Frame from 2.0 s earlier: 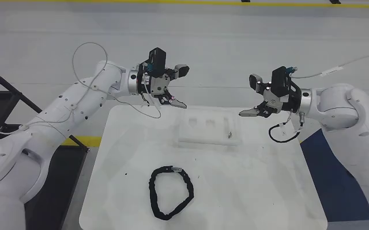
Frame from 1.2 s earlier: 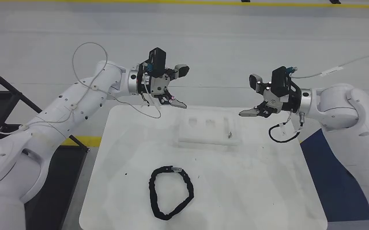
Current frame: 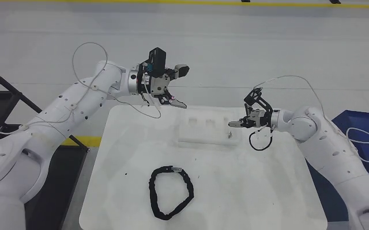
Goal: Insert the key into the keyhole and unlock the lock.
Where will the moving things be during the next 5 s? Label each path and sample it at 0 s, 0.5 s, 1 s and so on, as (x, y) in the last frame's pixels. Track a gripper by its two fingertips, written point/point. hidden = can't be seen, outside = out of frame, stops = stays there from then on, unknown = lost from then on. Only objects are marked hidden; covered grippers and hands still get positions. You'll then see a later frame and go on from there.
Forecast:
robot's right gripper: (229, 126)/(243, 109) (226, 126)/(241, 117) (221, 128)/(240, 126) (215, 130)/(239, 131) (214, 131)/(238, 132) (215, 131)/(239, 131) (216, 135)/(238, 134) (224, 134)/(234, 134) (225, 135)/(231, 135) (229, 135)/(229, 135) (229, 130)/(230, 130)

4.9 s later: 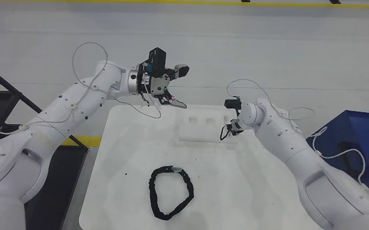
small silver key: (229, 132) (227, 128) (230, 125) (240, 120) stops
robot's left gripper: (188, 68)/(186, 108) (188, 68)/(186, 108) (188, 68)/(186, 109) (188, 68)/(186, 108) (188, 68)/(186, 109) (180, 98)/(178, 133) (175, 120)/(170, 154) (177, 137)/(167, 170) (176, 138)/(166, 171) (175, 142)/(166, 174) (174, 151)/(165, 184)
robot's right gripper: (229, 131)/(230, 131) (224, 125)/(224, 125) (229, 125)/(229, 125) (241, 118)/(241, 118) stops

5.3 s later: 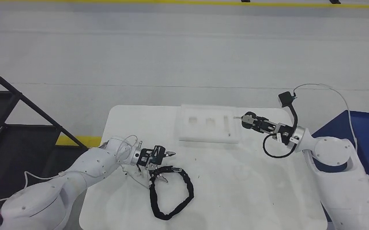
small silver key: (242, 118) (242, 118) (242, 118) (242, 118) (242, 118) (229, 135) (228, 137) (227, 139) (226, 141) (225, 144) (226, 147)
black chain lock: (171, 191) (171, 191) (171, 191) (172, 191) (174, 189) (180, 178) (182, 176) (184, 173) (186, 170) (194, 163) (201, 158)
robot's left gripper: (175, 152)/(167, 183) (177, 160)/(172, 177) (177, 162)/(173, 178) (179, 168)/(178, 170) (185, 162)/(184, 165) (193, 156)/(192, 158) (196, 154)/(195, 156) (196, 154)/(195, 156) (195, 149)/(195, 151) (201, 143)/(201, 146) (211, 140)/(211, 143)
robot's right gripper: (241, 118)/(241, 118) (241, 118)/(241, 118) (241, 118)/(241, 118) (241, 118)/(241, 118) (241, 118)/(241, 118) (228, 134)/(228, 134) (224, 139)/(225, 139) (224, 139)/(225, 139) (225, 140)/(225, 140) (223, 144)/(223, 144) (226, 147)/(226, 147)

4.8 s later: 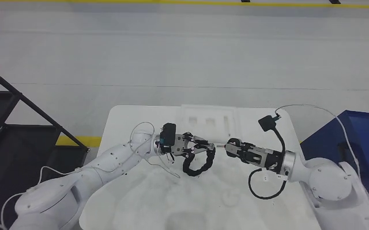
small silver key: (225, 147) (228, 147) (230, 150) (234, 148) (232, 146) (231, 147) (231, 147) (231, 146) (230, 146) stops
black chain lock: (199, 159) (205, 156) (208, 157) stops
robot's left gripper: (208, 143)/(208, 146) (212, 140)/(212, 143) (216, 143)/(216, 146) stops
robot's right gripper: (224, 146)/(224, 146) (226, 147)/(227, 146) (228, 150)/(228, 150) (232, 148)/(232, 148) (230, 147)/(230, 147) (229, 148)/(229, 147) (229, 147)/(230, 147) (229, 148)/(229, 147) stops

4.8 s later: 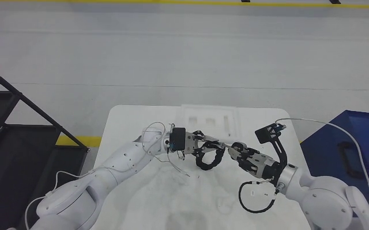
small silver key: (229, 148) (228, 148) (228, 149) (228, 149) (227, 150) (227, 151) (227, 152) (227, 152) (227, 152) (228, 147) (230, 140)
robot's right gripper: (228, 150)/(228, 149) (229, 150)/(229, 150) (227, 152)/(227, 152) (226, 152)/(227, 152) (226, 153)/(226, 153) (225, 154)/(226, 153) (224, 155)/(225, 155) (223, 155)/(223, 155) (222, 155)/(222, 154) (216, 155)/(235, 149) (220, 167)/(243, 137)

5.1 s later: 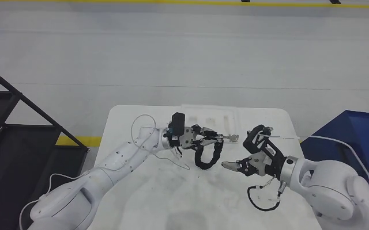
small silver key: (230, 138) (230, 140) (236, 139) (235, 141) (233, 145) (231, 148) (231, 149) (231, 150) (223, 159) (220, 176) (222, 180)
black chain lock: (209, 152) (205, 154) (210, 153) (211, 154) (210, 157) (210, 158) (211, 161) (212, 164) (208, 167) (207, 173) (207, 175)
robot's left gripper: (217, 135)/(217, 138) (217, 138)/(217, 141) (222, 137)/(223, 140) (224, 139)/(224, 142) (222, 145)/(221, 148) (220, 147)/(220, 149) (221, 148)/(221, 151) (220, 148)/(220, 150) (212, 154)/(212, 157) (211, 175)/(211, 178) (214, 154)/(210, 182)
robot's right gripper: (221, 167)/(244, 136) (223, 165)/(246, 134) (219, 172)/(241, 135) (216, 171)/(238, 135) (230, 167)/(247, 130) (229, 155)/(235, 141) (228, 150)/(228, 150) (228, 150)/(229, 147) (228, 163)/(245, 129) (228, 165)/(244, 130) (225, 160)/(239, 127)

